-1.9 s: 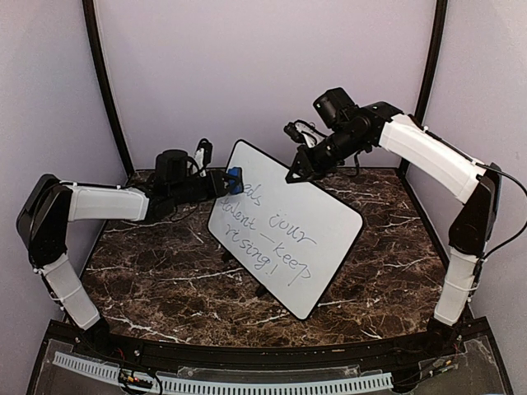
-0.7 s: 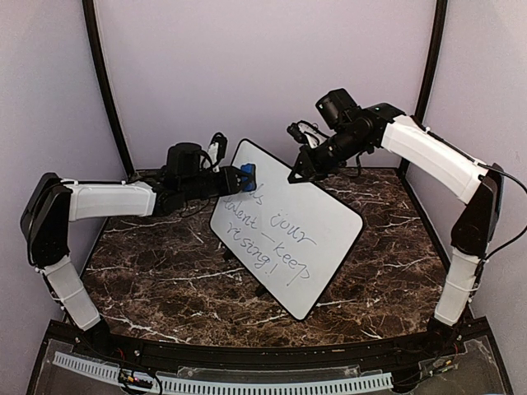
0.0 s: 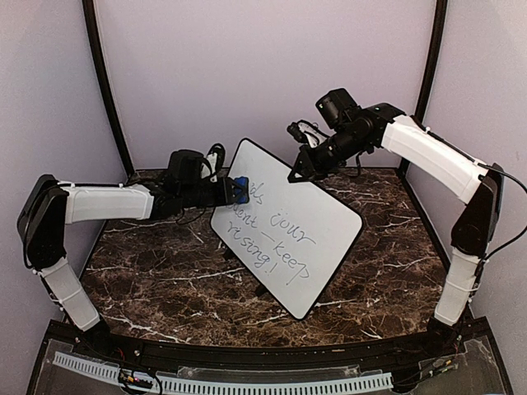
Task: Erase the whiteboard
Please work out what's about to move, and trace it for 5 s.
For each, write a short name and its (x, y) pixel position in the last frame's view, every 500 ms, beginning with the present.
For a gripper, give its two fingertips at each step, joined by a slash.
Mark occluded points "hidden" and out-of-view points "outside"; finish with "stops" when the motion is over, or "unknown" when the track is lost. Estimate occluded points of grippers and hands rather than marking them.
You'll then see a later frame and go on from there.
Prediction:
blue eraser: (241, 190) (235, 205) (240, 188) (237, 198) (237, 191) (241, 201) (243, 211) (245, 211) (250, 204) (251, 196) (248, 196)
robot's left gripper: (239, 192)/(245, 191) (235, 200)/(241, 199) (237, 196)/(243, 195) (235, 199)/(241, 198) (236, 190)/(242, 189) (236, 205)/(243, 205) (243, 206)/(250, 207) (248, 193)/(255, 194) (244, 211)/(251, 212) (249, 189)/(256, 190) (245, 203)/(252, 204)

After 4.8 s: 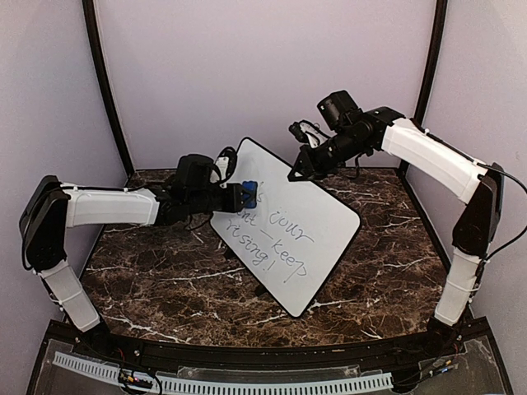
blue eraser: (249, 194) (248, 198) (243, 179) (253, 188) (256, 188) (242, 188) (260, 194) (278, 202) (281, 205) (248, 189) (275, 197)
robot's left gripper: (247, 196)/(253, 196) (243, 198)/(250, 198) (237, 179)/(245, 179) (251, 190)/(258, 191) (250, 186)/(257, 188) (233, 187)/(241, 189) (260, 197)/(267, 200) (274, 203)/(281, 207) (275, 202)/(282, 207) (244, 189)/(251, 191) (268, 194)/(276, 197)

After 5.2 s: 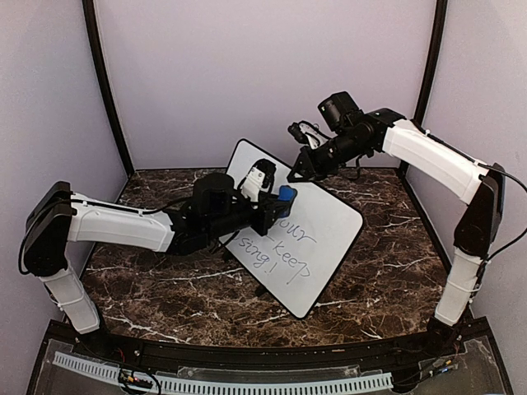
blue eraser: (286, 201) (273, 198) (265, 196) (261, 196) (263, 199) (267, 206) (269, 213) (259, 208) (255, 207) (258, 209) (270, 217)
robot's left gripper: (282, 200)/(289, 205) (266, 195)/(274, 199) (246, 191)/(254, 193) (259, 196)/(267, 199) (255, 195)/(263, 198) (264, 205)/(271, 209) (265, 211)/(272, 216) (247, 203)/(255, 207) (267, 212)/(274, 217) (261, 212)/(269, 216) (263, 211)/(270, 215)

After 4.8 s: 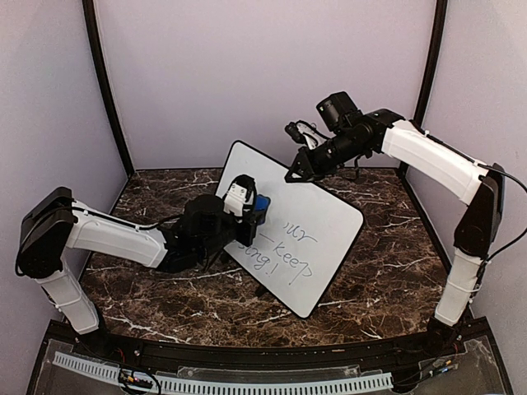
blue eraser: (260, 210) (289, 231) (274, 213) (298, 220) (296, 226) (292, 221) (289, 219) (265, 204) (249, 200) (308, 226) (321, 232)
robot's left gripper: (256, 208)/(263, 212) (284, 228)/(291, 235) (266, 210)/(274, 215) (291, 216)/(298, 222) (294, 224)/(301, 232) (275, 211)/(283, 217) (317, 242)/(323, 251) (264, 205)/(272, 210) (240, 197)/(247, 200) (304, 226)/(311, 234) (319, 228)/(325, 237)

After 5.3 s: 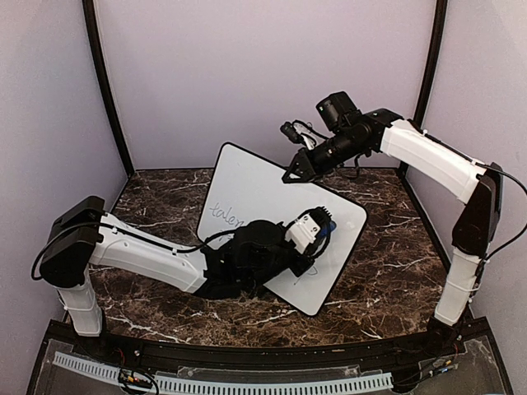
blue eraser: (323, 233) (299, 221) (233, 200) (212, 208) (206, 210) (212, 210) (220, 211) (216, 209) (221, 206) (224, 206) (211, 206)
robot's left gripper: (313, 225)/(321, 233) (292, 215)/(300, 222) (231, 198)/(239, 201) (201, 210)/(209, 211) (203, 210)/(210, 212) (210, 209)/(217, 211) (218, 211)/(225, 213) (205, 208)/(212, 210) (216, 206)/(223, 209) (225, 206)/(232, 209) (206, 205)/(213, 207)

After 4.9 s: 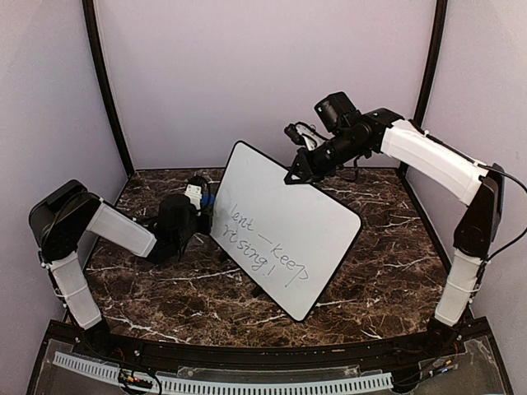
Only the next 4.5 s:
blue eraser: (207, 206) (222, 207) (221, 209) (218, 210) (220, 213) (236, 216) (251, 220) (245, 217) (239, 215) (257, 223)
robot's left gripper: (205, 205)/(212, 207) (219, 207)/(227, 210) (234, 210)/(242, 214) (238, 213)/(246, 217) (212, 212)/(220, 215) (232, 216)/(239, 220) (249, 219)/(256, 224) (250, 220)/(258, 225) (228, 212)/(235, 215) (257, 220)/(264, 226)

